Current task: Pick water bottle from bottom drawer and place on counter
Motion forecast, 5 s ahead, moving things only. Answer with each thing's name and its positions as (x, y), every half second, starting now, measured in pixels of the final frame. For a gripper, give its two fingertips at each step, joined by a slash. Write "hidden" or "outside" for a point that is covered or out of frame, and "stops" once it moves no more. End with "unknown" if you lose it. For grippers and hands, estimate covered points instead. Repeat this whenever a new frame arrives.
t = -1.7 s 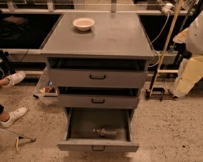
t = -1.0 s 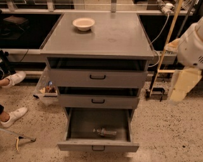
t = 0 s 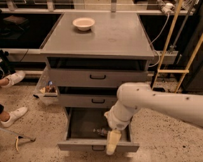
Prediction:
robot gripper: (109, 154)/(105, 114) (90, 154)/(91, 120) (87, 151)/(89, 120) (92, 147)/(94, 117) (98, 139)/(99, 109) (101, 133)/(103, 103) (101, 134)/(102, 106) (100, 136)/(102, 112) (100, 139)/(103, 117) (99, 138)/(104, 118) (99, 138)/(104, 119)

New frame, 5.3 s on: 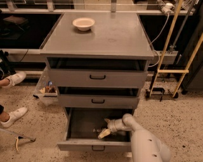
clear plastic water bottle: (106, 132) (106, 132) (106, 132) (106, 131) (106, 130) (106, 130) (105, 130) (106, 130) (110, 120) (112, 116) (112, 118)
robot gripper: (99, 138)/(105, 119) (98, 137)/(105, 119) (97, 137)/(105, 120) (97, 137)/(104, 120) (97, 134)/(102, 123) (97, 132)/(100, 125) (97, 132)/(99, 125) (97, 132)/(100, 125) (101, 122)/(104, 114) (103, 118)/(106, 110) (102, 120)/(106, 112)

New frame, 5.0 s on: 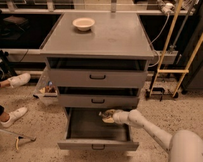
clear plastic water bottle: (112, 118) (131, 114) (137, 109) (138, 105) (136, 107) (128, 108) (108, 109) (102, 110) (97, 98) (91, 81) (84, 51)
robot gripper: (102, 120)/(106, 112) (120, 116)/(124, 108) (125, 111)/(131, 103) (125, 108)/(131, 99) (122, 109)/(128, 99) (113, 111)/(119, 99) (92, 112)/(97, 97) (86, 115)/(91, 99) (81, 104)/(85, 87) (74, 87)/(78, 69) (65, 59)/(69, 37)

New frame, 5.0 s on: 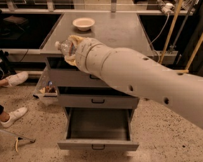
clear plastic water bottle: (84, 51) (92, 53) (98, 50) (89, 41) (73, 33) (92, 30) (101, 28) (101, 28) (101, 28) (115, 29) (120, 25)
robot gripper: (65, 59)/(69, 37) (73, 60)/(77, 39) (80, 57)/(82, 37) (75, 50)/(75, 31) (62, 41)/(62, 21) (81, 38)/(84, 22) (89, 34)/(93, 21) (89, 34)/(93, 21) (89, 34)/(93, 20) (90, 44)/(95, 15) (90, 44)/(95, 15)

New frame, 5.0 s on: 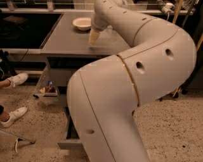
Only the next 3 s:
robot gripper: (90, 44)/(95, 15) (90, 40)/(92, 8) (100, 43)/(107, 9) (112, 50)/(125, 13) (119, 57)/(138, 19) (130, 66)/(152, 27) (147, 79)/(169, 38)

